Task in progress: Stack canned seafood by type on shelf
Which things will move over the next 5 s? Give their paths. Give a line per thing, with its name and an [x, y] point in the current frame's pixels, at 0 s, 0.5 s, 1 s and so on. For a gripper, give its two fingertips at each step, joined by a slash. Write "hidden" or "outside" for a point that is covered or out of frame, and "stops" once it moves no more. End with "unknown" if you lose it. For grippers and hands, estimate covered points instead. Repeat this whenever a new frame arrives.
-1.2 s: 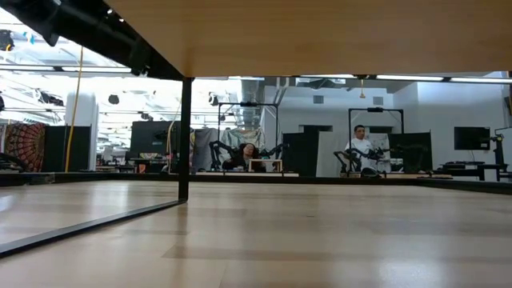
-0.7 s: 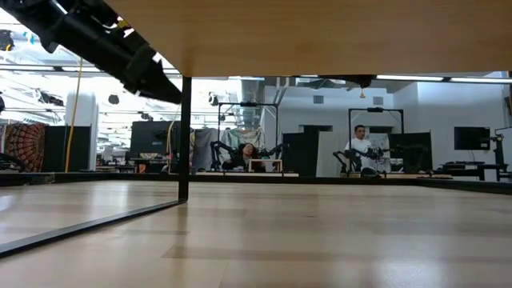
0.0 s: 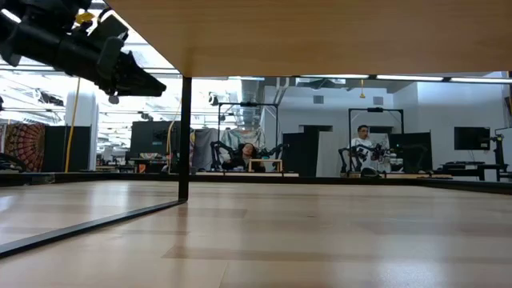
robot's left gripper: [161, 91]/[164, 88] [149, 93]/[152, 89] [140, 101]/[143, 96] [138, 107]/[138, 103] [136, 112]/[133, 110] [140, 100]/[135, 99] stops
robot's right gripper: [336, 41]/[337, 56] [360, 33]/[359, 48] [371, 25]/[369, 41] [382, 22]/[379, 37] [366, 49]/[367, 60] [365, 62]/[364, 74] [382, 79]/[379, 90] [386, 84]/[382, 93] stops

